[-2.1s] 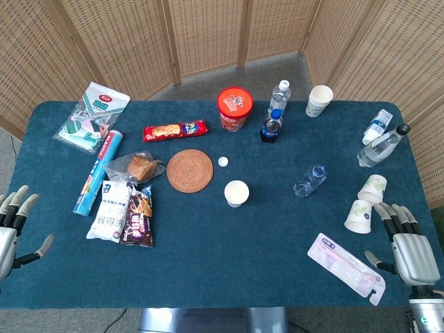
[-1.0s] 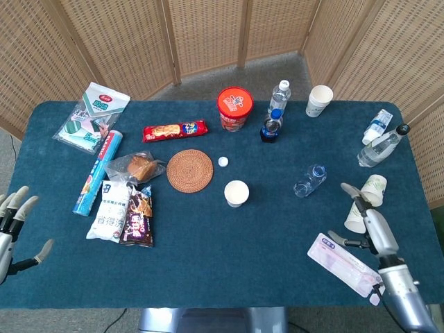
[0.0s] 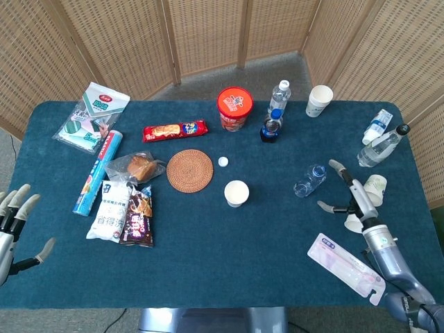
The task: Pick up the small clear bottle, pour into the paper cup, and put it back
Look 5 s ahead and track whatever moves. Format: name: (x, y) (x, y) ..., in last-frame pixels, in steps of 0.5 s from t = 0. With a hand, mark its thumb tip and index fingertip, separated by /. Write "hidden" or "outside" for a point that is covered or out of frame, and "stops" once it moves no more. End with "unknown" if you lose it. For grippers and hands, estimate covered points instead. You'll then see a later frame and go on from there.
small clear uncapped bottle: (310, 181) (310, 181) (309, 183) (307, 187) (311, 190) (307, 191) (296, 187) (280, 180) (271, 176) (268, 174) (267, 172)
left robot hand: (54, 239)/(39, 196) (52, 238)/(37, 195) (37, 236)/(23, 194) (11, 232)/(0, 192) outside (11, 228)/(0, 188) (23, 228)/(0, 187) (26, 230)/(1, 189) (27, 232)/(4, 189) (29, 232)/(5, 190) (30, 232)/(8, 190)
right robot hand: (318, 203)/(330, 162) (310, 199)/(320, 160) (302, 195)/(309, 162) (299, 190)/(302, 169) (300, 190)/(305, 181) (294, 194)/(299, 182) (280, 198)/(284, 182) (268, 190)/(270, 175) (262, 185)/(262, 168) (264, 184)/(258, 165) (265, 182)/(257, 163)

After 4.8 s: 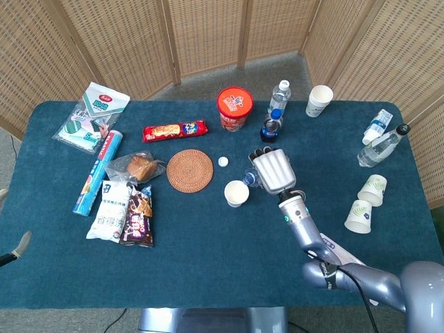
small clear uncapped bottle: (267, 173) (265, 171) (261, 171) (258, 169) (262, 164) (263, 162) (261, 162) (259, 162) (259, 162) (261, 165) (268, 168)
left robot hand: (30, 232)/(7, 190) (31, 233)/(8, 190) (31, 233)/(8, 191) (31, 233)/(8, 191) (31, 233)/(9, 190) (32, 232)/(10, 190) (32, 231)/(11, 190) (32, 231)/(11, 189) (32, 231)/(11, 189) (34, 230)/(13, 189) (36, 230)/(16, 188)
right robot hand: (264, 183)/(257, 164) (264, 181)/(256, 162) (262, 179)/(252, 162) (261, 176)/(250, 160) (264, 170)/(253, 156) (266, 168)/(254, 154) (264, 167)/(251, 154) (263, 166)/(250, 153) (262, 166)/(250, 153) (264, 169)/(251, 155) (267, 176)/(258, 159)

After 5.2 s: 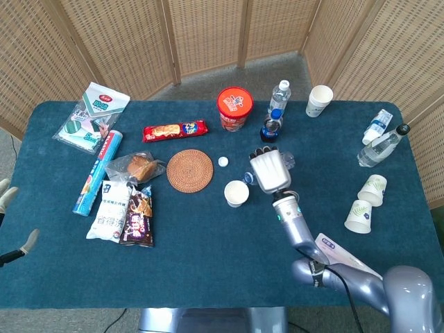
small clear uncapped bottle: (271, 169) (285, 168) (311, 175) (321, 184) (322, 185) (321, 183) stops
left robot hand: (37, 230)/(17, 188) (42, 229)/(24, 187) (48, 231)/(31, 188) (49, 234)/(32, 191) (48, 236)/(30, 193) (46, 236)/(28, 193) (45, 237)/(26, 194) (44, 237)/(26, 194) (45, 236)/(26, 194) (45, 235)/(26, 193) (39, 235)/(17, 193)
right robot hand: (268, 179)/(261, 160) (280, 179)/(280, 158) (298, 179)/(306, 161) (307, 186)/(315, 171) (309, 187)/(315, 174) (309, 187)/(316, 167) (311, 189)/(319, 157) (314, 185)/(326, 147) (316, 183)/(328, 144) (326, 182)/(340, 143) (351, 196)/(365, 153)

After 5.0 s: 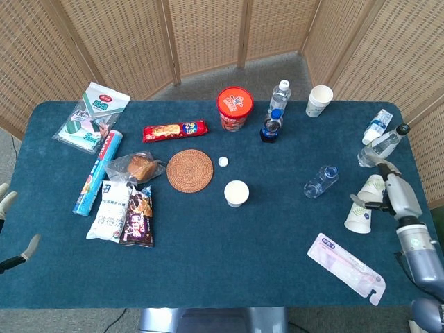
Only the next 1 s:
left robot hand: (39, 235)/(17, 193) (27, 243)/(2, 202) (36, 248)/(14, 208)
right robot hand: (351, 196)/(365, 153) (385, 215)/(401, 172) (404, 239)/(418, 196)

